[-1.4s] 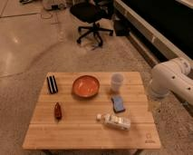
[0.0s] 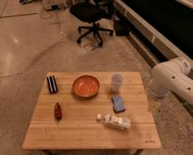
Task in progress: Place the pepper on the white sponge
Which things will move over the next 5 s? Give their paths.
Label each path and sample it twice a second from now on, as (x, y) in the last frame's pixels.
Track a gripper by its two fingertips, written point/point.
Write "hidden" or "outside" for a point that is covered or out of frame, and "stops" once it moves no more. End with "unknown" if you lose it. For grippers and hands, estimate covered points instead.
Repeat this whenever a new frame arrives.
robot's right gripper: (150, 111)/(145, 92) (150, 111)/(145, 92) (148, 111)/(142, 93) (123, 112)/(114, 95) (99, 114)/(87, 99) (85, 115)/(70, 105) (80, 117)/(63, 110) (80, 116)/(63, 109) (74, 112)/(58, 107) (67, 110)/(50, 107) (64, 110)/(47, 110)

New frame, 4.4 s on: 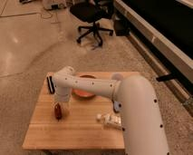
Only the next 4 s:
dark red pepper: (58, 111) (58, 111) (62, 111) (67, 112) (74, 111) (94, 105) (108, 100) (115, 100) (116, 102)
robot's right gripper: (68, 110)/(52, 107) (64, 110)/(47, 109) (61, 111)/(51, 112) (58, 111)/(56, 111) (74, 108)/(73, 108) (94, 102)/(93, 101) (109, 97)/(108, 97) (120, 99)/(113, 95) (125, 103)/(109, 94)

